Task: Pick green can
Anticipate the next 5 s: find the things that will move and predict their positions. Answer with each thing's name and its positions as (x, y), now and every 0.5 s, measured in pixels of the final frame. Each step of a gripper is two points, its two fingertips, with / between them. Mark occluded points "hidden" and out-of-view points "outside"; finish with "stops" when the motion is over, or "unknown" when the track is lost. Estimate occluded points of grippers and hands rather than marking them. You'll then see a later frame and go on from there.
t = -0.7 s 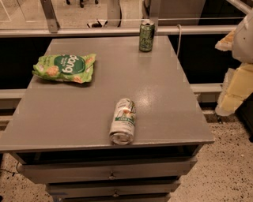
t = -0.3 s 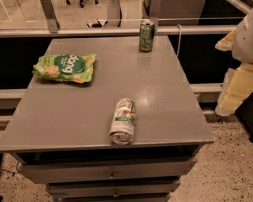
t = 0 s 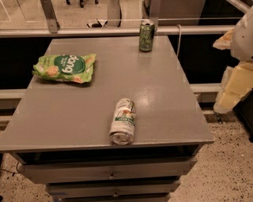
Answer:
robot gripper: (218, 110)/(214, 45) (205, 90)/(212, 37) (190, 72)/(204, 30) (177, 60)/(196, 26) (170, 57)/(189, 27) (163, 54)/(182, 27) (155, 51)/(175, 27) (147, 49)/(167, 26) (141, 46)/(158, 27) (139, 43)/(152, 28) (141, 38)/(150, 26)

